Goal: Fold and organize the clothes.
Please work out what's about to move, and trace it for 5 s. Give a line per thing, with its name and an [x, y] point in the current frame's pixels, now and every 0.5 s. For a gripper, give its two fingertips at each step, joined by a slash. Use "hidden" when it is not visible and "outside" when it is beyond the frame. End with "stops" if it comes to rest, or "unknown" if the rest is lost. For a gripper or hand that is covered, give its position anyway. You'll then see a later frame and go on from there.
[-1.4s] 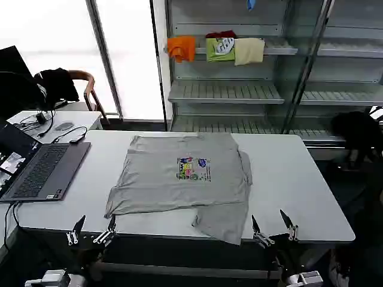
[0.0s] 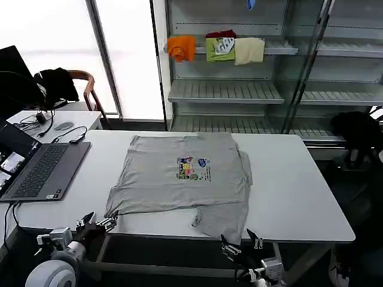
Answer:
gray polo shirt: [185, 178] [185, 178] [185, 178] [185, 176] [185, 170] [185, 164] [186, 161] stops
robot's left gripper: [98, 212]/[116, 210] [107, 212]/[108, 212] [110, 213]/[111, 213] [111, 202]/[111, 202] [111, 183]/[111, 183] [118, 161]/[119, 161] [121, 159]/[121, 159] [113, 164]/[131, 161] [100, 162]/[120, 160] [110, 172]/[129, 171] [109, 177]/[127, 175]
robot's right gripper: [222, 233]/[243, 228] [229, 231]/[230, 230] [230, 225]/[230, 225] [235, 213]/[235, 213] [237, 184]/[237, 184] [234, 158]/[234, 158] [231, 153]/[231, 153] [226, 160]/[244, 155] [240, 157]/[259, 153] [242, 177]/[261, 173] [237, 180]/[250, 177]

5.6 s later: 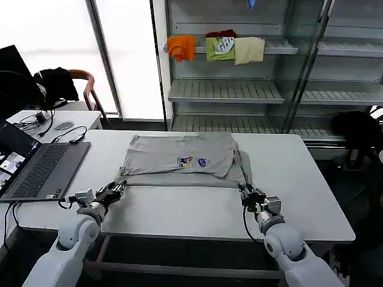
gray polo shirt: [186, 161] [186, 162] [186, 163] [186, 177] [186, 190] [186, 195] stops
robot's left gripper: [120, 182]/[121, 182] [121, 181]/[121, 181] [119, 181]/[119, 181] [110, 193]/[111, 193] [105, 217]/[110, 217] [92, 226]/[116, 223] [87, 212]/[113, 210] [105, 174]/[128, 175] [111, 158]/[130, 159] [113, 158]/[130, 159] [114, 162]/[131, 163]
robot's right gripper: [240, 183]/[243, 182] [242, 179]/[242, 179] [245, 183]/[245, 183] [249, 198]/[249, 198] [251, 220]/[251, 220] [244, 233]/[265, 226] [259, 209]/[283, 204] [238, 156]/[257, 151] [219, 138]/[234, 132] [217, 143]/[232, 137] [217, 147]/[230, 142]

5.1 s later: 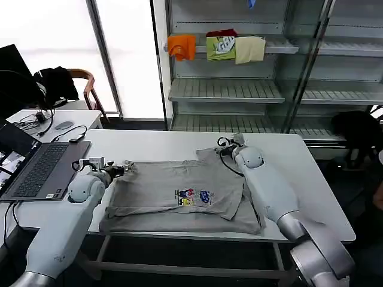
gray polo shirt: [186, 195] [185, 194] [184, 192] [183, 190] [182, 194] [181, 198] [181, 201] stops
robot's left gripper: [116, 162]/[132, 163] [126, 165]/[126, 165] [126, 162]/[126, 162] [124, 155]/[124, 155] [117, 161]/[117, 161] [116, 177]/[116, 177] [116, 183]/[117, 184] [116, 187]/[118, 187] [108, 190]/[128, 193] [107, 195]/[120, 198] [102, 187]/[125, 188]
robot's right gripper: [219, 147]/[228, 144] [223, 152]/[223, 152] [223, 146]/[223, 146] [226, 138]/[226, 138] [234, 149]/[234, 149] [236, 166]/[236, 166] [237, 182]/[237, 182] [238, 192]/[238, 192] [233, 200]/[253, 195] [244, 196]/[265, 193] [261, 177]/[284, 174]

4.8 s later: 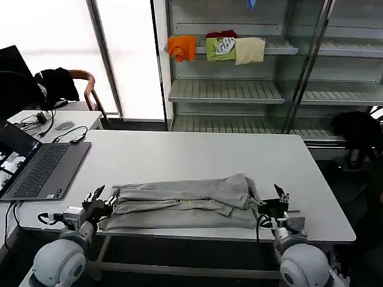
gray polo shirt: [181, 204] [181, 204] [181, 204] [182, 204] [184, 204] [171, 202] [139, 197] [137, 195] [151, 197] [157, 199] [159, 199]
robot's left gripper: [101, 188]/[123, 191] [103, 194]/[124, 191] [104, 200]/[124, 195] [119, 199]/[120, 199] [122, 198]/[122, 198] [115, 191]/[115, 191] [70, 176]/[70, 176] [89, 155]/[89, 155] [154, 169]/[154, 169] [178, 176]/[188, 177] [180, 177]/[200, 182]
robot's right gripper: [251, 184]/[274, 180] [276, 173]/[301, 171] [286, 173]/[312, 171] [288, 172]/[314, 170] [287, 173]/[313, 171] [287, 171]/[313, 169] [286, 170]/[311, 168] [286, 170]/[311, 168] [284, 169]/[309, 167] stops

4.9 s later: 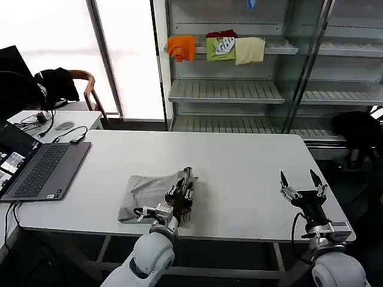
gray polo shirt: [159, 199] [160, 199] [161, 199] [161, 199] [161, 199] [162, 199] [150, 194] [95, 169] [111, 175] [138, 185] [147, 188]
robot's left gripper: [178, 179]/[198, 184] [179, 160]/[201, 167] [125, 175]/[146, 177] [122, 189]/[141, 188] [134, 194]/[135, 194] [137, 195]/[137, 195] [130, 185]/[130, 185] [83, 153]/[83, 153] [118, 156]/[118, 156] [157, 175]/[174, 186] [163, 157]/[183, 165]
robot's right gripper: [282, 170]/[308, 168] [283, 170]/[309, 168] [282, 169]/[308, 167] [281, 168]/[307, 166] [281, 169]/[306, 166] [280, 168]/[306, 166] [279, 167]/[305, 164] [275, 165]/[300, 163] [275, 166]/[300, 163] [272, 166]/[297, 163] [261, 167]/[285, 164]

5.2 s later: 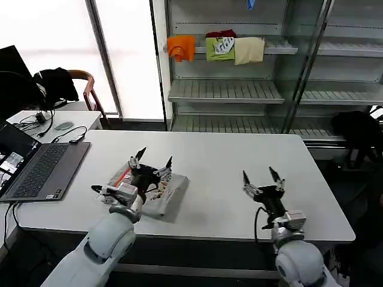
gray polo shirt: [147, 188] [147, 188] [147, 188] [147, 188] [150, 188] [163, 184] [187, 180] [193, 180] stops
robot's left gripper: [152, 150]/[174, 157] [124, 161]/[148, 167] [122, 168]/[146, 174] [122, 170]/[146, 176] [125, 170]/[149, 176] [125, 171]/[149, 177] [127, 171]/[151, 177] [127, 172]/[151, 177] [129, 181]/[153, 185] [118, 193]/[142, 195] [110, 196]/[135, 198]
robot's right gripper: [245, 169]/[268, 165] [191, 193]/[211, 188] [170, 197]/[190, 193] [173, 193]/[173, 193] [175, 191]/[175, 191] [186, 182]/[186, 182] [208, 175]/[226, 175] [237, 170]/[256, 167] [272, 171]/[297, 169] [290, 187]/[319, 188] [296, 192]/[326, 193]

